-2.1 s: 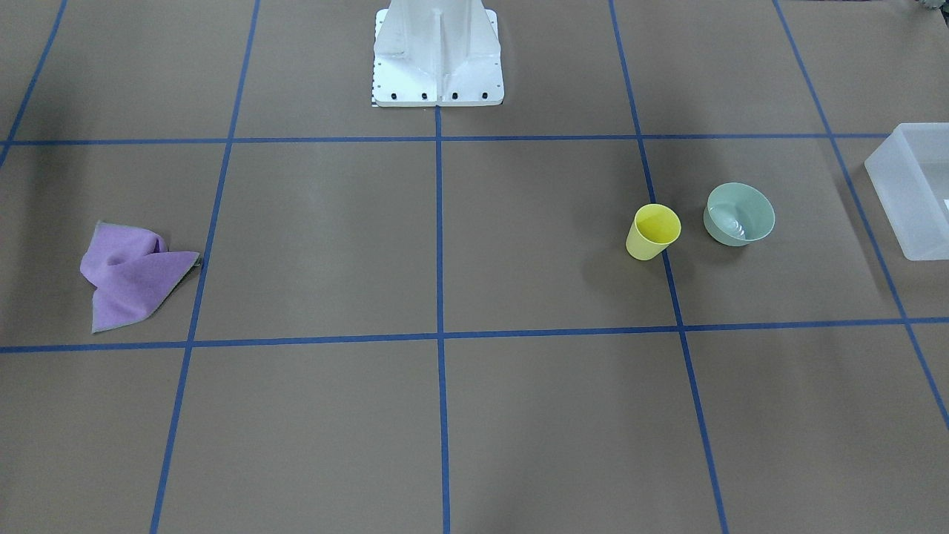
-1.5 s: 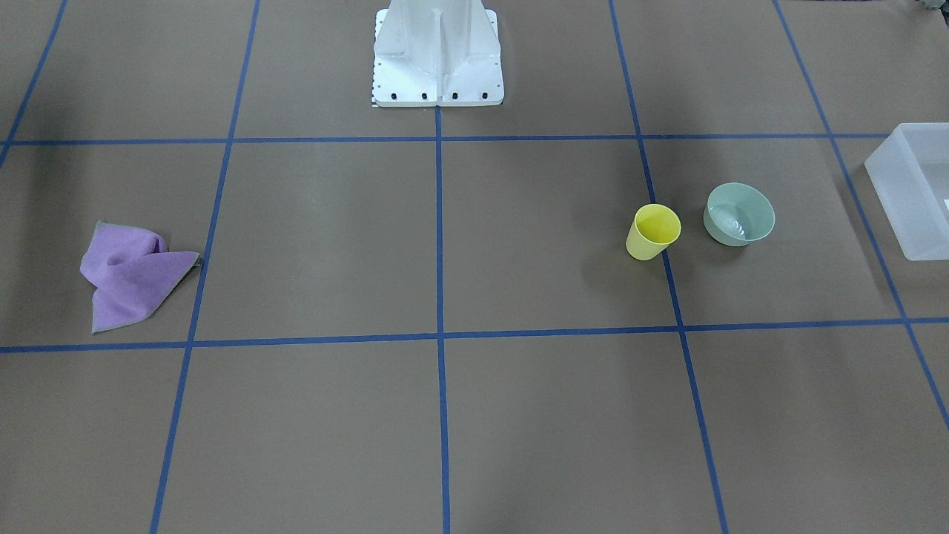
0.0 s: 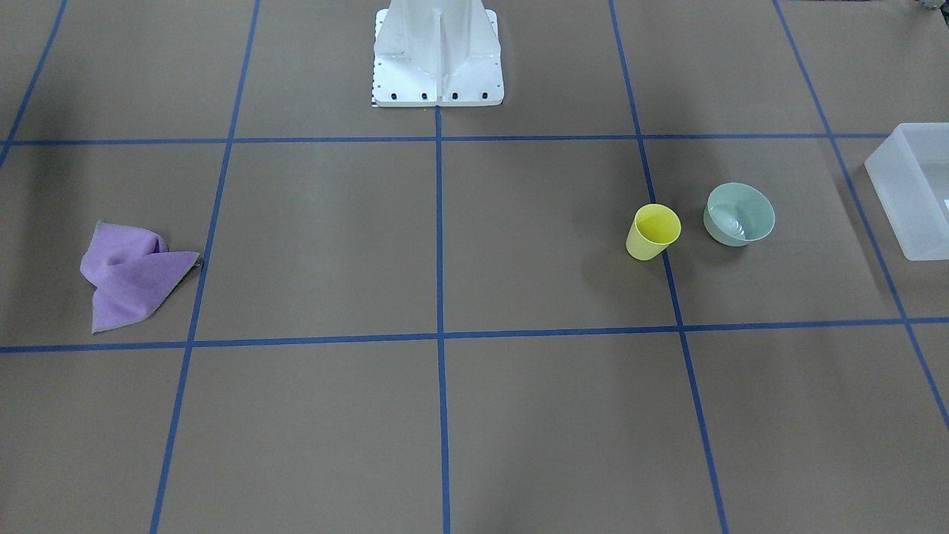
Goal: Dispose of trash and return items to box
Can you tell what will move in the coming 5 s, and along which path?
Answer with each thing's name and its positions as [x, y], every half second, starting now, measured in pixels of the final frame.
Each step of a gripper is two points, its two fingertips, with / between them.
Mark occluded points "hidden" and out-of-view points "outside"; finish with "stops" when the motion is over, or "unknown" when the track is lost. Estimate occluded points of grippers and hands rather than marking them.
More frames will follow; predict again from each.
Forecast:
right gripper: outside outside [836, 200]/[833, 191] [804, 207]/[802, 198] [762, 216]/[760, 206] [752, 218]/[751, 209] [754, 215]/[752, 207] [761, 208]/[758, 200] outside outside outside

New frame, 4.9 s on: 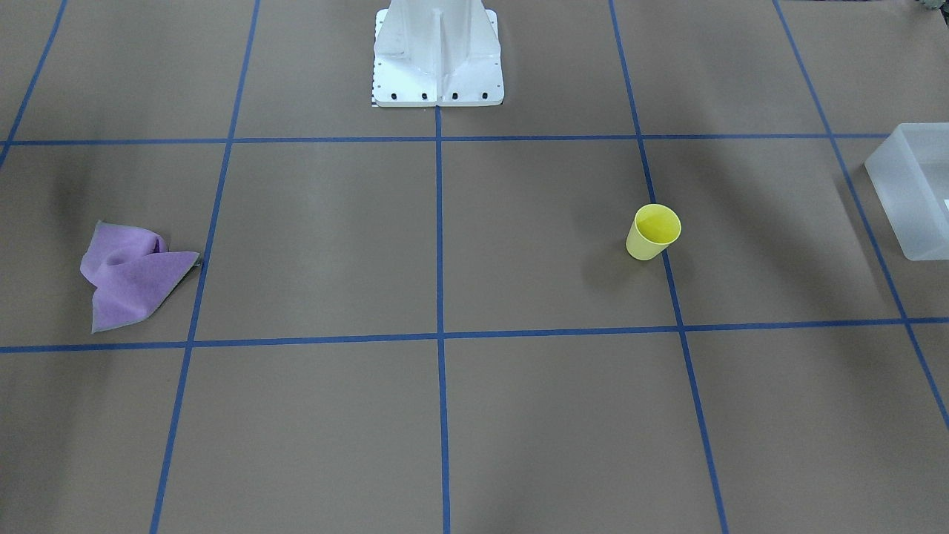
left gripper: outside outside [14, 228]/[7, 203] [48, 236]/[44, 213] [85, 249]/[86, 225] [123, 261]/[129, 238] [104, 268]/[108, 252] outside outside outside outside
right gripper: outside outside outside outside outside outside [945, 169]/[940, 162] [914, 178]/[909, 170] [859, 195]/[853, 186] [802, 211]/[796, 202] [712, 226]/[706, 215]

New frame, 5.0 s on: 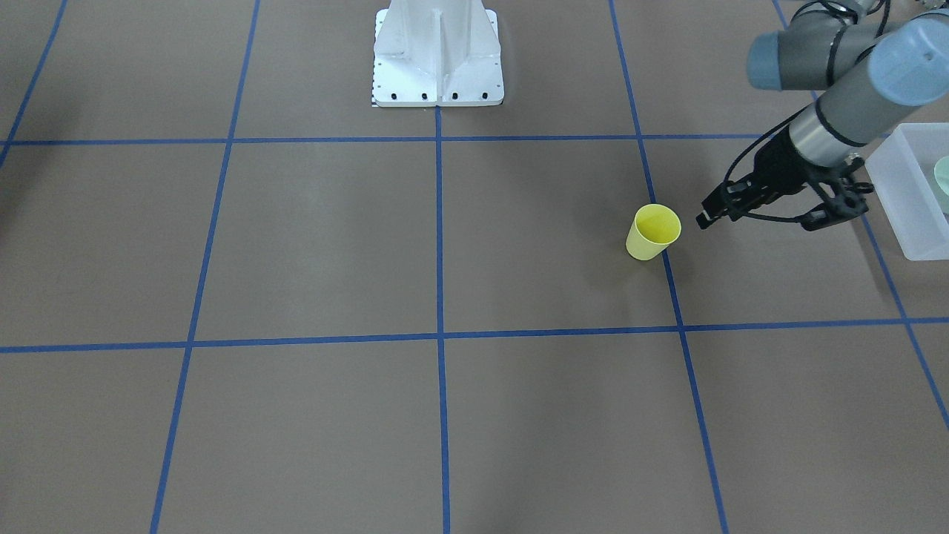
yellow cup: [652, 231] [652, 231] [652, 231] [651, 229] [658, 223] [772, 197] hidden hidden hidden hidden hidden
right gripper: [704, 227]/[698, 217] [665, 226]/[659, 217] [660, 225]/[654, 217] [664, 223]/[659, 215] [678, 219]/[673, 210] [797, 192]/[792, 184] outside outside outside outside outside

